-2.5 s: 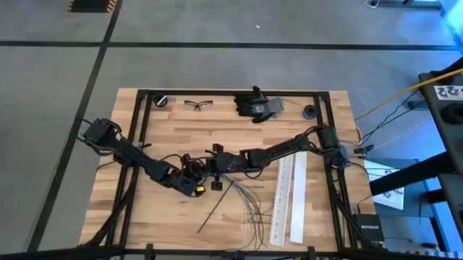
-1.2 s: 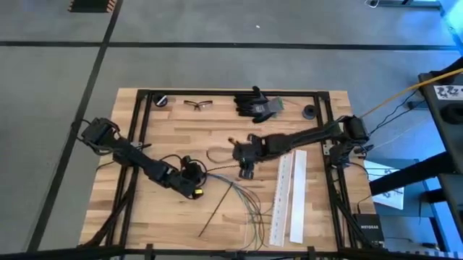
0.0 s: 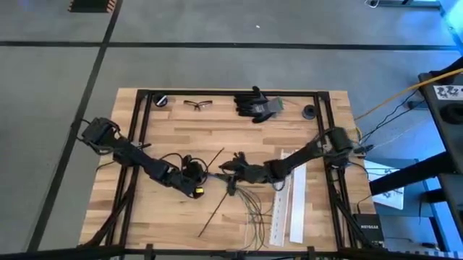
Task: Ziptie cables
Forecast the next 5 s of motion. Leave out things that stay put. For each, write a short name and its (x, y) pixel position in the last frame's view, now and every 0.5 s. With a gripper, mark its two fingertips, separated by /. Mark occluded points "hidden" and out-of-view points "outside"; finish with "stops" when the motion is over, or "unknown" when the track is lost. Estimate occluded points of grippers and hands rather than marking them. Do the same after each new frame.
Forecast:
black zip tie: (216, 208) (216, 208) (217, 209) (216, 210) (215, 211) (214, 211) (215, 211) (214, 211) (215, 213) (215, 216) (216, 218)
left gripper: (202, 176)/(200, 173) (202, 176)/(200, 173) (202, 175)/(200, 172) (202, 175)/(200, 172) (201, 175)/(199, 172) (201, 176)/(199, 173) (201, 176)/(199, 173) (202, 176)/(200, 173) (200, 179)/(198, 176) (198, 183)/(196, 180) (196, 186)/(193, 182)
right gripper: (219, 167)/(215, 176) (207, 167)/(205, 172) (212, 159)/(209, 172) (216, 161)/(213, 173) (218, 166)/(215, 175) (207, 167)/(205, 173) (204, 165)/(203, 168) (218, 145)/(218, 149) (221, 158)/(221, 166) (224, 170)/(223, 182) (229, 179)/(229, 195)

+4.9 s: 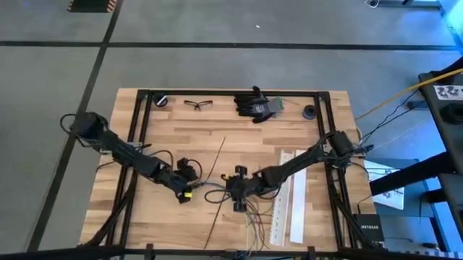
black zip tie: (216, 160) (206, 165) (196, 170) (187, 176) stops
white slotted cable duct: (281, 198) (281, 198) (281, 198) (281, 198) (282, 198) (278, 198) (257, 171) (242, 159) (237, 165) stops
flat white duct cover: (298, 196) (298, 196) (298, 196) (298, 196) (298, 196) (298, 196) (307, 196) (312, 196) stops
left gripper: (196, 186)/(194, 183) (195, 186)/(190, 180) (194, 186)/(187, 178) (192, 186)/(183, 176) (192, 186)/(183, 176) (192, 185)/(183, 175) (193, 184)/(184, 174) (194, 183)/(184, 174) (194, 183)/(185, 174) (193, 181)/(189, 175) (192, 186)/(184, 175)
right gripper: (226, 180)/(226, 196) (243, 176)/(240, 192) (261, 173)/(255, 188) (279, 169)/(270, 183) (286, 174)/(274, 180) (285, 176)/(273, 177) (258, 160)/(254, 167) (238, 154)/(238, 166) (230, 159)/(230, 171) stops

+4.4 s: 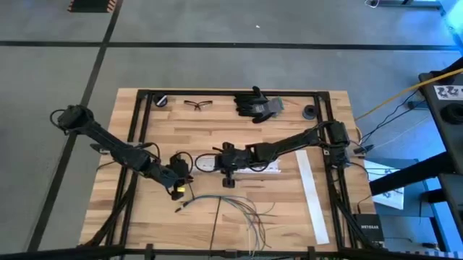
multicolored cable bundle: (233, 210) (233, 210) (233, 210) (233, 210) (233, 210) (233, 210) (232, 211) (234, 207) (240, 195) (247, 176) (246, 174)
black zip tie: (216, 222) (216, 222) (216, 222) (216, 222) (216, 222) (216, 222) (217, 222) (218, 221) (224, 210) (237, 191) (232, 180)
black zip tie: (187, 176) (187, 176) (187, 176) (187, 176) (187, 176) (187, 176) (189, 176) (190, 174) (194, 167) (202, 158) (200, 157)
left gripper: (193, 181)/(190, 176) (194, 185)/(185, 174) (186, 189)/(177, 178) (180, 196)/(171, 186) (183, 204)/(175, 195) (185, 207)/(180, 201) (184, 206)/(182, 202) (188, 200)/(186, 197) (195, 187)/(193, 184) (203, 168)/(201, 164) (199, 167)/(197, 163)
right gripper: (228, 159)/(228, 171) (228, 159)/(228, 171) (223, 160)/(225, 175) (221, 170)/(224, 186) (230, 186)/(230, 202) (236, 196)/(234, 210) (235, 200)/(234, 206) (238, 195)/(238, 200) (244, 182)/(244, 186) (250, 161)/(250, 165) (245, 160)/(245, 164)

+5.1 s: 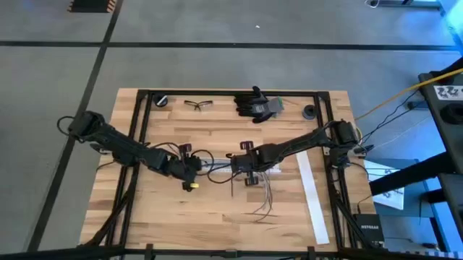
black zip tie: (231, 178) (232, 172) (233, 179) (234, 187) (234, 191) (232, 191) (230, 190) (229, 190) (228, 189) (227, 188) (228, 184)
black zip tie: (199, 157) (199, 157) (200, 152) (201, 147) (202, 143) (203, 143) (205, 142) (205, 141) (205, 138) stops
left gripper: (198, 167)/(197, 163) (197, 168)/(195, 165) (197, 170)/(196, 166) (198, 171)/(196, 167) (198, 171)/(196, 167) (198, 168)/(196, 163) (197, 165)/(196, 159) (199, 163)/(198, 157) (204, 163)/(203, 157) stops
right gripper: (245, 160)/(245, 165) (245, 161)/(245, 165) (245, 160)/(245, 164) (245, 158)/(245, 163) (245, 157)/(245, 163) (245, 157)/(245, 163) (245, 157)/(245, 163) (248, 160)/(247, 168) (254, 167)/(253, 179) (260, 173)/(258, 187) (266, 174)/(262, 182)

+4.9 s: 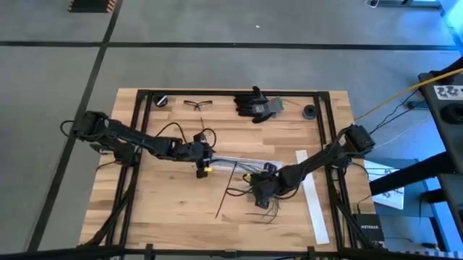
multicolored cable bundle: (251, 176) (253, 167) (254, 166) (255, 165) (256, 162) stops
black zip tie: (226, 189) (235, 162) (232, 166) (230, 168) (238, 165) stops
black zip tie: (204, 136) (206, 133) (206, 133) (207, 133) (211, 134) (211, 134) (211, 135) (211, 135) (211, 135) (215, 135) (216, 135)
right gripper: (265, 177)/(261, 185) (269, 165)/(266, 169) (276, 169)/(273, 174) (284, 169)/(281, 173) (288, 160)/(285, 165) (291, 161)/(287, 168) (292, 162)/(289, 168) (294, 162)/(291, 167) (294, 163)/(291, 167) (298, 156)/(295, 161) (291, 156)/(288, 161)

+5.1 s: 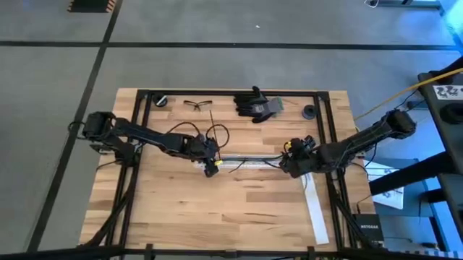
multicolored cable bundle: (258, 162) (258, 162) (258, 162) (258, 162) (258, 162) (255, 165) (253, 168) (251, 170) (249, 170) (253, 156) (252, 155)
black zip tie: (239, 166) (239, 166) (239, 166) (239, 166) (239, 166) (235, 168) (231, 170) (229, 171) (226, 171) (234, 143) (234, 139)
black zip tie: (216, 135) (216, 135) (216, 135) (216, 135) (216, 135) (214, 136) (212, 137) (210, 137) (208, 137) (230, 110) (240, 101)
white slotted cable duct: (239, 162) (239, 162) (239, 162) (239, 162) (239, 162) (237, 163) (234, 165) (232, 166) (230, 167) (240, 143) (240, 139)
flat white duct cover: (312, 196) (312, 196) (312, 196) (312, 196) (312, 196) (309, 205) (306, 213) (305, 219) (304, 218) (299, 216) (290, 215)
left gripper: (213, 159)/(211, 155) (213, 159)/(211, 155) (207, 161)/(205, 157) (202, 163)/(200, 160) (203, 164)/(201, 160) (203, 165)/(201, 161) (203, 166)/(201, 162) (209, 179)/(207, 166) (224, 188)/(227, 174) (228, 150)/(222, 142) (221, 144)/(218, 139)
right gripper: (289, 156)/(286, 161) (287, 157)/(284, 162) (296, 157)/(292, 163) (307, 165)/(296, 173) (314, 179)/(300, 183) (309, 186)/(296, 191) (303, 193)/(292, 198) (300, 198)/(289, 204) (298, 197)/(289, 204) (294, 197)/(285, 204) (284, 193)/(277, 202)

